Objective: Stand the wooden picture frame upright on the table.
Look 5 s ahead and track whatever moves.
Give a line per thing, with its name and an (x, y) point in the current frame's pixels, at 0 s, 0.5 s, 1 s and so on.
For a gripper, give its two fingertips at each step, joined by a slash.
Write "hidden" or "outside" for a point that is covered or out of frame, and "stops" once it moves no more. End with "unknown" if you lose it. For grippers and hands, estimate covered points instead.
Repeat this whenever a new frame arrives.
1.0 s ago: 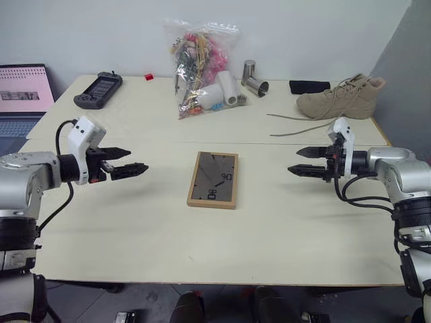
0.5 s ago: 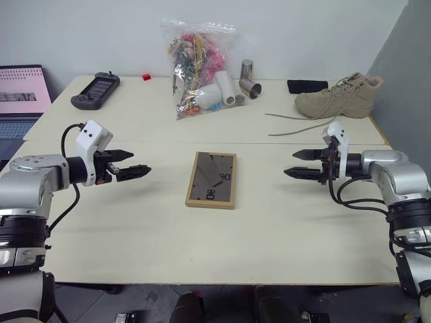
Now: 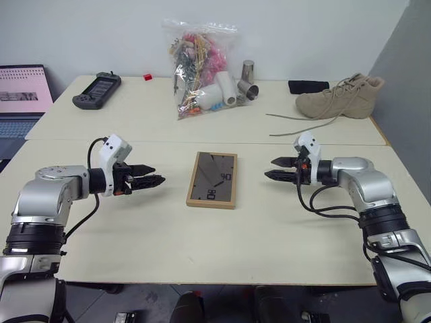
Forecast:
wooden picture frame: (213, 180) (213, 181) (215, 184) (220, 200) (220, 200) (220, 200) (214, 195) (215, 192) (219, 189) (217, 180) (214, 168)
left gripper: (166, 179)/(156, 170) (181, 177)/(176, 171) (194, 179)/(194, 177) (197, 189)/(197, 187) (182, 205)/(181, 201) (195, 207)/(191, 209) (204, 208)/(197, 210) (211, 206)/(205, 208) (211, 206)/(205, 208) (209, 199)/(203, 202) (209, 190)/(204, 193)
right gripper: (264, 174)/(271, 161) (249, 174)/(252, 167) (238, 176)/(238, 174) (244, 190)/(244, 188) (262, 195)/(263, 194) (254, 205)/(255, 203) (239, 203)/(239, 202) (235, 207)/(235, 205) (238, 207)/(238, 205) (246, 191)/(251, 186) (214, 168)/(228, 156)

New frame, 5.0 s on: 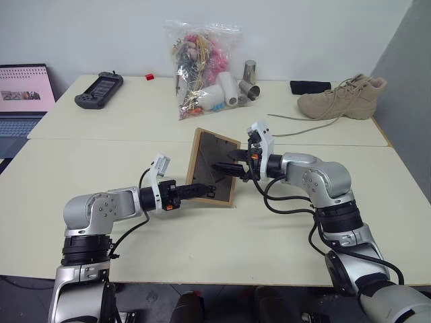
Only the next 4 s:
wooden picture frame: (214, 167) (213, 164) (215, 165) (221, 169) (228, 180) (224, 173) (225, 169) (228, 150) (230, 138)
left gripper: (209, 189)/(204, 192) (208, 188)/(203, 191) (211, 188)/(206, 192) (215, 190)/(209, 194) (222, 198)/(216, 203) (218, 190)/(211, 197) (200, 176)/(192, 185) (181, 162)/(168, 156) (190, 169)/(168, 149)
right gripper: (211, 166)/(226, 154) (207, 168)/(224, 154) (221, 174)/(235, 155) (241, 176)/(249, 150) (244, 176)/(242, 147) (236, 173)/(233, 158) (236, 168)/(235, 156) (235, 159)/(237, 148) (230, 155)/(236, 148)

